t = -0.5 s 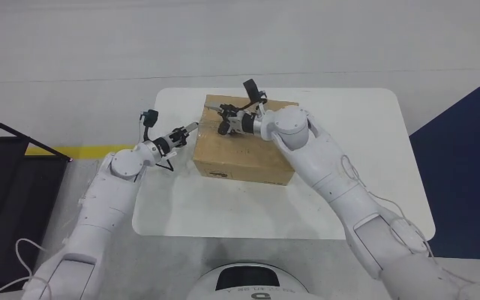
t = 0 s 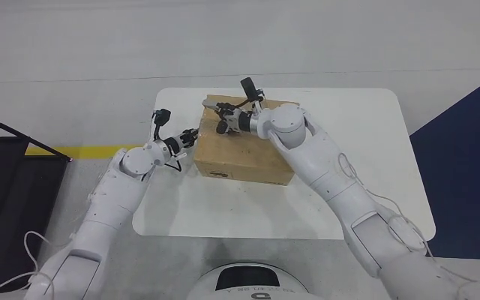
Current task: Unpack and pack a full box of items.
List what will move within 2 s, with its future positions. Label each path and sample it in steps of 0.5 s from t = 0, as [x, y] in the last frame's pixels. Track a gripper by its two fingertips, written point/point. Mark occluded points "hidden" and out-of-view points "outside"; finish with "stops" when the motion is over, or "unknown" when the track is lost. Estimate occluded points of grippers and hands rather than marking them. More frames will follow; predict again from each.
brown cardboard box: [247, 139] [250, 140] [258, 140] stops
robot's left gripper: [190, 138]/[209, 127] [193, 138]/[212, 128] [200, 138]/[221, 128] [194, 137]/[213, 125] [175, 129]/[178, 107]
robot's right gripper: [202, 101]/[222, 129] [200, 100]/[220, 129] [191, 102]/[214, 130] [226, 79]/[234, 111] [264, 80]/[264, 112]

